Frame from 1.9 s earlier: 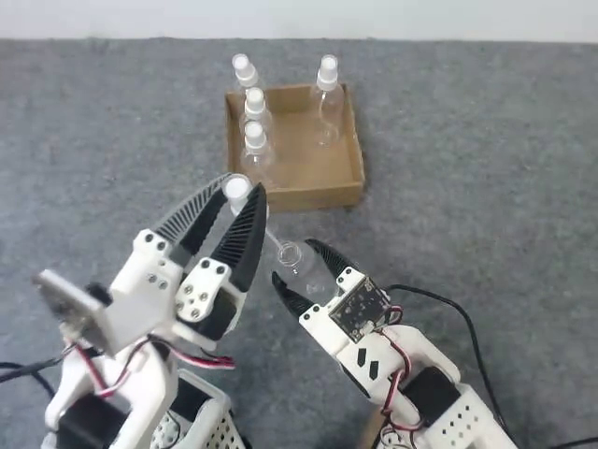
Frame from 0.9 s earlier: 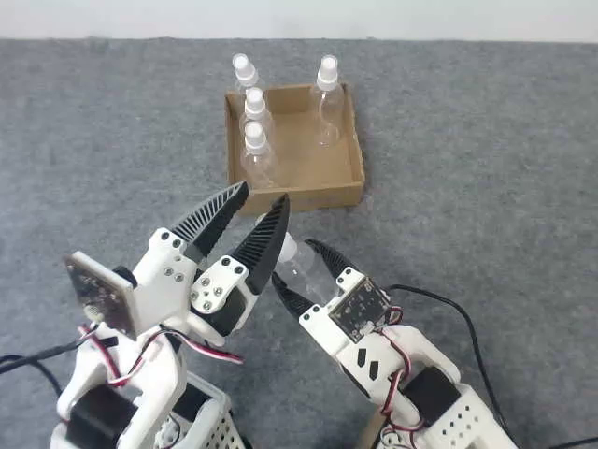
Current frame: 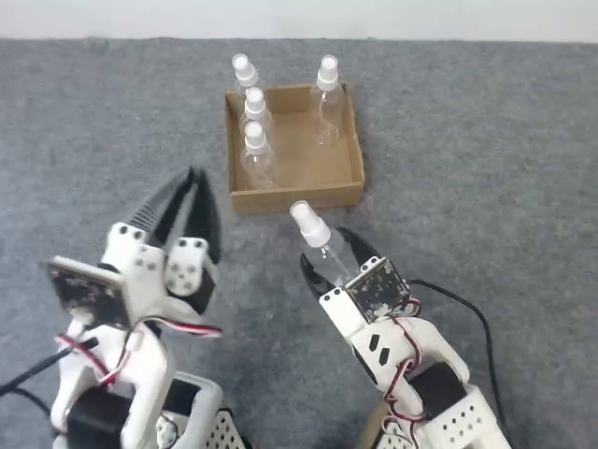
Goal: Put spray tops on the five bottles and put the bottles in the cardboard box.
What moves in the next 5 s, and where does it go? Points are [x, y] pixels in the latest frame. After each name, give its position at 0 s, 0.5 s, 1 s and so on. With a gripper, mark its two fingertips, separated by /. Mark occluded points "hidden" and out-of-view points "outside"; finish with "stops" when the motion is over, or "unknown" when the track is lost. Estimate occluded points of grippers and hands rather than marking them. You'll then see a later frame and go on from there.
clear plastic bottle: [335, 259] [335, 258] [314, 267] [306, 267] [313, 259] [314, 256] [315, 253] [317, 249] stops
white spray top: [311, 225] [311, 224] [288, 236] [293, 238] [307, 244] [314, 250] [318, 255] [320, 249] stops
left gripper: [192, 167]/[203, 169] [192, 168]/[201, 169] [202, 168]/[209, 169] [264, 189]/[271, 192] [281, 204]/[287, 209] [289, 215]/[294, 219] [282, 222]/[288, 224] [229, 212]/[236, 212] [193, 224]/[199, 225] [183, 247]/[189, 247] [175, 265]/[180, 265]
right gripper: [302, 254]/[336, 227] [302, 251]/[337, 225] [279, 262]/[312, 232] [274, 267]/[307, 233] [283, 262]/[317, 227] [284, 262]/[316, 227] [286, 260]/[317, 227] [292, 252]/[326, 224] stops

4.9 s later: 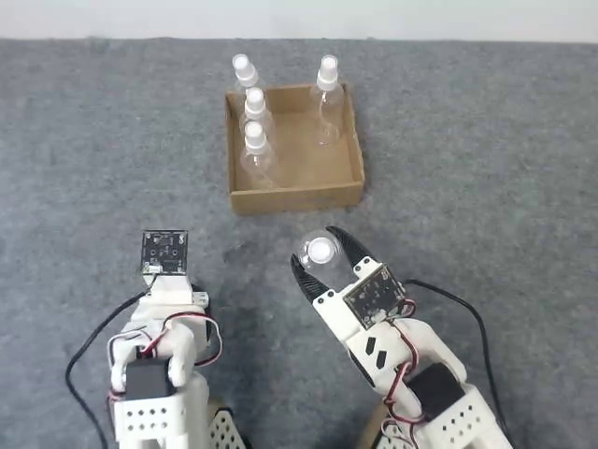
clear plastic bottle: [319, 250] [329, 244] [331, 211] [331, 170] [325, 140] [315, 134] [319, 146] [320, 148] [323, 151] [327, 155] [329, 158]
white spray top: [320, 250] [331, 243] [333, 206] [333, 161] [326, 125] [314, 110] [317, 122] [318, 123] [322, 125] [326, 126] [328, 127]
right gripper: [292, 254]/[326, 226] [303, 246]/[339, 221] [304, 210]/[343, 186] [302, 166]/[345, 143] [299, 135]/[343, 116] [293, 131]/[335, 116] [297, 141]/[337, 126] [298, 143]/[338, 128] [302, 148]/[341, 132] [306, 152]/[345, 137] [309, 158]/[349, 142]

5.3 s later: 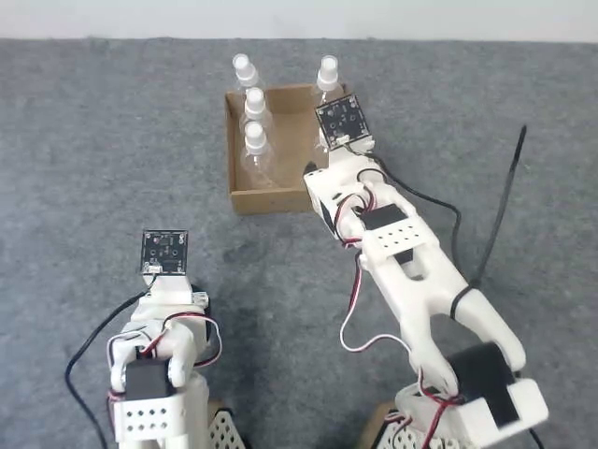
right gripper: [310, 162]/[353, 145] [318, 169]/[359, 152] [325, 175]/[364, 159] [336, 183]/[371, 169] [365, 193]/[384, 190] [378, 213]/[392, 211] [379, 226]/[392, 224] [378, 242]/[391, 240] [381, 263]/[394, 260] [399, 289]/[412, 286] [410, 305]/[423, 302]

